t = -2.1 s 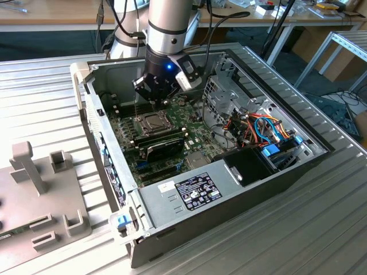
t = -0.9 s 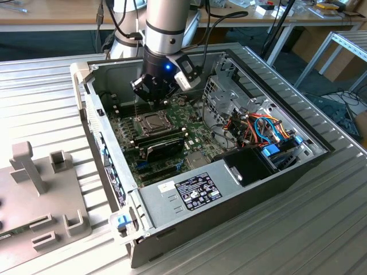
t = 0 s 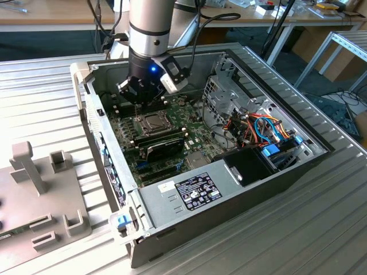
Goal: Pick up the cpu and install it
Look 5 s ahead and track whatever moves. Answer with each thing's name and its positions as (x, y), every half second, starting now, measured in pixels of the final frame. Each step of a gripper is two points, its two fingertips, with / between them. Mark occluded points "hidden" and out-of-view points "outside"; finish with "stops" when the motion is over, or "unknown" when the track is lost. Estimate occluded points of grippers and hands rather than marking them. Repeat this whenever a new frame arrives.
gripper: (144, 111)/(144, 111) (137, 112)/(137, 112) (135, 112)/(135, 112) (134, 109)/(134, 109) (133, 107)/(132, 107) (132, 106)/(132, 106) (132, 106)/(132, 106) (132, 104)/(132, 104) stops

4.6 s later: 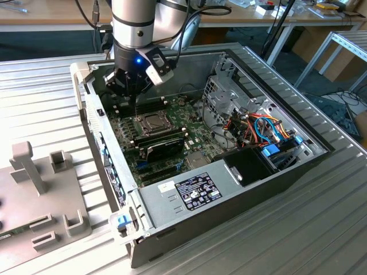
metal CPU socket lever: (136, 107) (136, 107) (136, 107) (136, 107) (137, 107) (143, 108) (146, 108) stops
gripper: (133, 103)/(133, 103) (133, 103)/(132, 103) (133, 102)/(132, 102) (133, 102)/(133, 102) (136, 101)/(136, 101) (141, 100)/(141, 100) (142, 100)/(142, 100) (144, 101)/(144, 101) stops

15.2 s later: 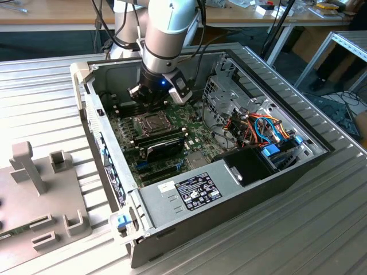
gripper: (150, 107)/(150, 107) (151, 107)/(151, 107) (151, 105)/(151, 105) (152, 103)/(151, 103) (152, 100)/(152, 100) (151, 100)/(150, 100) (148, 100)/(148, 101) stops

